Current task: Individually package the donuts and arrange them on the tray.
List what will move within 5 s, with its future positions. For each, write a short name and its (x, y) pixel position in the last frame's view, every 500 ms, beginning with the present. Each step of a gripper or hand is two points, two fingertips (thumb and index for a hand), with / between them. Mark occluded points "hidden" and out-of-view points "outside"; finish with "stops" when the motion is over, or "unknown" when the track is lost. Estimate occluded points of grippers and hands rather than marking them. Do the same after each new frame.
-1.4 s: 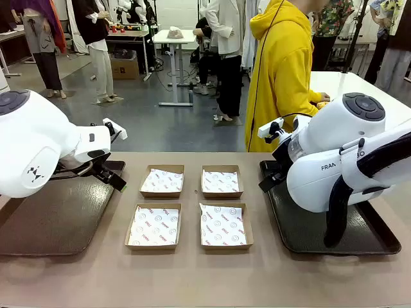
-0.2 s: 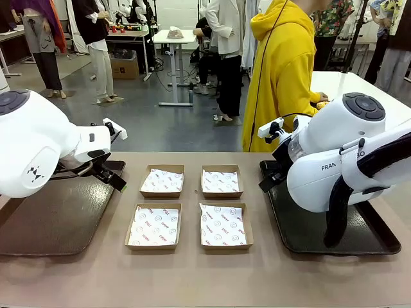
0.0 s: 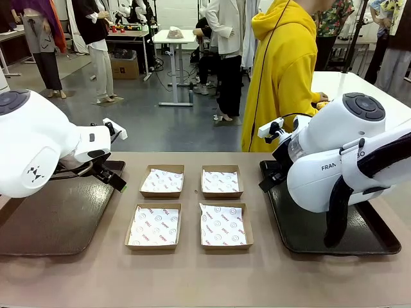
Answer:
chocolate donut with small sprinkles: hidden hidden hidden (304, 108) (265, 108) (212, 108) (185, 111) (180, 117) (180, 124) (171, 129) (167, 131)
dark donut with pink and white sprinkles: hidden hidden hidden hidden (270, 107) (238, 108) (212, 112) (210, 118) (212, 124) (206, 129) (202, 132)
red glazed donut: hidden hidden hidden (283, 100) (254, 100) (210, 98) (189, 101) (186, 106) (185, 111) (177, 115) (172, 117)
yellow sprinkled donut: (325, 106) hidden hidden (295, 96) (273, 99) (234, 100) (213, 103) (213, 108) (215, 113) (207, 117) (203, 119)
small black serving tray: (334, 111) hidden hidden (301, 108) (272, 108) (225, 108) (199, 112) (196, 118) (197, 124) (190, 129) (186, 132)
hand on the left: outside outside (325, 112)/(324, 120) (295, 109)/(291, 115) (243, 106)/(238, 111) (191, 103)/(186, 108) (165, 104)/(161, 109) (159, 110)/(155, 115) (157, 116)/(153, 121) (147, 121)/(143, 126) (142, 124)/(137, 128)
hand on the right: (324, 101)/(329, 101) outside outside outside (284, 105)/(290, 107) (256, 107)/(261, 110) (235, 111)/(240, 114) (237, 116)/(242, 120) (241, 122)/(247, 125) (235, 126)/(241, 129) (231, 128)/(237, 131)
robot's left gripper: (123, 189)/(102, 175) (106, 185)/(86, 169) (62, 184)/(44, 164) (69, 186)/(51, 167) (57, 157)/(52, 162) outside/(8, 151) outside outside stops
robot's right gripper: (285, 174)/(263, 188) (298, 164)/(276, 181) (337, 163)/(312, 186) (329, 167)/(304, 189) (328, 165)/(312, 157) (354, 155)/(371, 122) (378, 177)/(393, 144) (376, 178)/(386, 146) stops

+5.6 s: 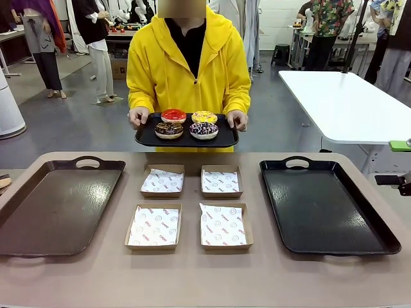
chocolate donut with small sprinkles: (169, 130) (175, 128) (181, 125) (187, 123) stops
dark donut with pink and white sprinkles: (204, 131) (209, 128) (214, 126) (220, 123) stops
red glazed donut: (173, 116) (179, 114) (185, 112) (190, 110) stops
yellow sprinkled donut: (204, 118) (209, 116) (214, 113) (219, 111) stops
small black serving tray: (187, 130) (193, 128) (199, 125) (205, 123) stops
hand on the left: (144, 123)/(139, 127) (150, 121)/(146, 125) (157, 119)/(152, 123) (163, 117)/(159, 121) stops
hand on the right: (232, 126)/(238, 130) (235, 125)/(241, 128) (239, 123)/(245, 127) (243, 122)/(249, 125) stops
robot's left gripper: outside (14, 150)/(18, 183) (103, 163)/(80, 183) (134, 206)/(102, 209) (144, 213)/(113, 215) (147, 213)/(116, 215) (147, 213)/(116, 215) (149, 220)/(118, 222) (136, 227)/(134, 227) stops

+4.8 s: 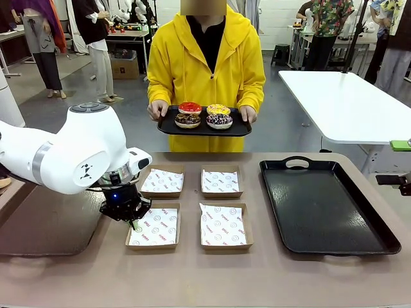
paper-lined cardboard box: (153, 226) (156, 223) (156, 177) (158, 148) (160, 146) (160, 146) (160, 146) (160, 147) (160, 148) (157, 148) (135, 154)
chocolate donut with small sprinkles: (187, 121) (187, 120) (189, 118) (189, 116) (188, 117) (184, 120) (173, 126) (164, 145) (164, 149) (161, 150) (140, 156)
dark donut with pink and white sprinkles: (219, 121) (219, 121) (221, 119) (221, 117) (221, 118) (222, 119) (224, 120) (229, 119) (232, 118) (223, 121) (216, 122)
red glazed donut: (190, 108) (190, 108) (191, 105) (192, 104) (192, 105) (193, 106) (195, 107) (199, 107) (202, 106) (193, 110) (185, 112)
yellow sprinkled donut: (218, 110) (218, 110) (220, 107) (221, 106) (220, 106) (221, 107) (224, 108) (228, 108) (230, 108) (221, 111) (214, 113)
small black serving tray: (205, 121) (205, 120) (206, 118) (206, 116) (206, 117) (207, 119) (210, 119) (215, 119) (217, 118) (209, 121) (201, 123)
hand on the left: (163, 116)/(159, 119) (163, 115)/(159, 119) (164, 112)/(159, 116) (173, 104)/(166, 110) (189, 107)/(181, 113) (194, 118)/(183, 121) (185, 124)/(170, 124) (179, 141)/(167, 145) (171, 115)/(164, 126) (161, 114)/(157, 122) (155, 119)/(151, 124)
hand on the right: (245, 120)/(250, 123) (245, 119)/(250, 122) (248, 117)/(252, 120) (249, 116)/(253, 119) (248, 116)/(253, 120) (249, 117)/(254, 121) (252, 119)/(257, 122) (257, 118)/(261, 121) (259, 118)/(264, 121) (250, 119)/(255, 122) (243, 120)/(248, 124)
robot's left gripper: (136, 227)/(134, 227) (136, 222)/(136, 222) (132, 172)/(132, 172) (138, 144)/(137, 144) (141, 143)/(140, 143) (141, 142)/(141, 142) (141, 142)/(140, 142) (141, 142)/(140, 142) (141, 142)/(140, 142) (141, 143)/(140, 143) (120, 141)/(120, 141)
robot's right gripper: (378, 179)/(390, 147) (378, 179)/(390, 147) (378, 179)/(390, 147) (378, 179)/(390, 147) (378, 179)/(390, 147) (378, 179)/(390, 147) (378, 179)/(390, 147) (378, 179)/(390, 147) (378, 179)/(390, 147) (378, 180)/(390, 147) (350, 166)/(345, 136)

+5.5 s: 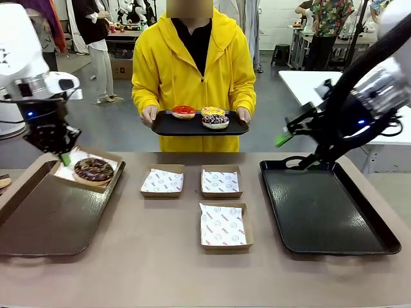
paper-lined cardboard box: (86, 169) (73, 181) (71, 184) (69, 186) (63, 198) (56, 212) (57, 212) (57, 212) (57, 211) (60, 210) (65, 213)
chocolate donut with small sprinkles: (94, 172) (80, 184) (78, 187) (77, 189) (70, 201) (63, 215) (64, 215) (64, 215) (64, 215) (67, 214) (72, 217)
dark donut with pink and white sprinkles: (215, 122) (220, 119) (222, 118) stops
red glazed donut: (184, 112) (189, 109) (192, 108) stops
yellow sprinkled donut: (213, 113) (218, 110) (221, 109) stops
small black serving tray: (200, 123) (205, 120) (207, 118) stops
hand on the left: (153, 119)/(150, 125) (158, 116)/(156, 122) (162, 114)/(159, 120) stops
hand on the right: (242, 119)/(247, 123) (247, 116)/(252, 120) (250, 115)/(254, 119) stops
robot's left gripper: (68, 163)/(68, 163) (50, 181)/(49, 181) (49, 182)/(49, 182) (49, 182)/(49, 182) (38, 197)/(38, 197) (34, 207)/(34, 207) (35, 207)/(35, 207) (35, 207)/(35, 207) (35, 207)/(35, 207) (38, 205)/(37, 205) (44, 210)/(44, 210)
robot's right gripper: (301, 167)/(278, 145) (286, 189)/(258, 172) (286, 188)/(259, 171) (286, 189)/(259, 172) (280, 197)/(249, 190) (269, 209)/(237, 204) (269, 224)/(237, 222) (267, 224)/(234, 222) (267, 224)/(234, 223) (268, 227)/(235, 226) (265, 230)/(233, 229)

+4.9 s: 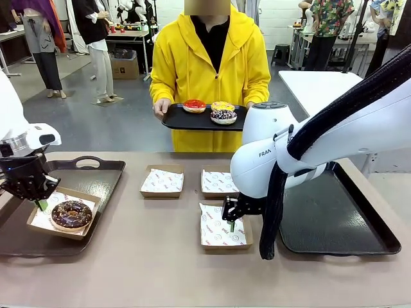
paper-lined cardboard box: (225, 226) (225, 226) (225, 226) (225, 226) (225, 226) (228, 216) (236, 187) (238, 152) (231, 140) (228, 141) (228, 141)
dark donut with pink and white sprinkles: (223, 117) (223, 117) (222, 117) (222, 117) (222, 116) (221, 116) (221, 116) (219, 115) (216, 114) (215, 111) (216, 110)
hand on the left: (164, 113)/(162, 119) (164, 113)/(161, 119) (163, 113)/(161, 119) (163, 114)/(161, 119) (163, 113)/(161, 119) (163, 113)/(160, 118) (162, 112)/(159, 118) (182, 107)/(178, 114) (213, 106)/(207, 114) (227, 108)/(221, 116) (224, 104)/(219, 114)
robot's left gripper: (43, 208)/(42, 208) (46, 213)/(45, 213) (52, 210)/(42, 210) (59, 208)/(34, 208) (60, 209)/(32, 208) (64, 206)/(32, 208) (27, 179)/(6, 194) outside outside stops
robot's right gripper: (265, 231)/(233, 229) (264, 229)/(232, 228) (251, 233)/(244, 233) (250, 233)/(244, 233) (247, 233)/(247, 233) (248, 232)/(248, 232) (264, 190)/(263, 190) (265, 149)/(265, 149) (255, 145)/(254, 145) (251, 145)/(250, 144) (250, 144)/(250, 144)

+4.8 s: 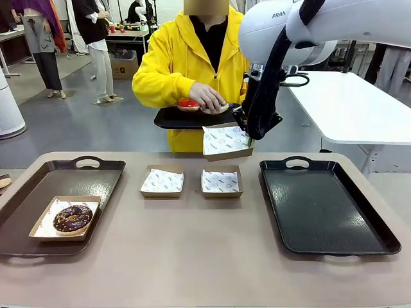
paper-lined cardboard box: (228, 141) (228, 141) (228, 142) (227, 142) (227, 142) (227, 142) (261, 156) (294, 169) (328, 183) (330, 187) (330, 185)
dark donut with pink and white sprinkles: (215, 107) (218, 114) (226, 136) (227, 142) (227, 142) (227, 142) (259, 157) (291, 172) (322, 187) (324, 192) (324, 191)
red glazed donut: (189, 105) hidden hidden (192, 109) (182, 112) (173, 112) (179, 111) (185, 110) (191, 108) (195, 106) (196, 105)
yellow sprinkled donut: (217, 105) (220, 107) (222, 108) (221, 110) (212, 113) (203, 112) (209, 111) (214, 111) (220, 110) (223, 108) (224, 107)
small black serving tray: (202, 116) (205, 118) (208, 120) (207, 120) (196, 123) (186, 123) (192, 121) (199, 120) (205, 119) (209, 117) (210, 116)
hand on the left: (225, 104)/(220, 112) (221, 104)/(217, 118) (230, 125)/(227, 139) (186, 103)/(182, 116) (151, 116)/(148, 123) (143, 117)/(139, 122) (149, 117)/(146, 121) (155, 116)/(152, 120) (161, 115)/(158, 119) (165, 112)/(162, 117) (166, 111)/(163, 116)
hand on the right: (244, 114)/(249, 118) outside outside outside (243, 119)/(247, 123) (232, 119)/(238, 123) (238, 118)/(243, 122) (244, 117)/(249, 121) (250, 116)/(255, 120) (253, 115)/(258, 119) (254, 114)/(258, 117)
robot's left gripper: outside outside outside outside outside outside (2, 122)/outside (60, 116)/(41, 136) (109, 139)/(84, 150) (130, 153)/(104, 157) (152, 163)/(125, 164)
robot's right gripper: (250, 144)/(250, 144) (250, 144)/(250, 144) (251, 144)/(250, 144) (251, 144)/(250, 144) (251, 144)/(250, 144) (251, 144)/(250, 144) (282, 138)/(282, 138) (337, 170)/(336, 169) (354, 186)/(353, 186) stops

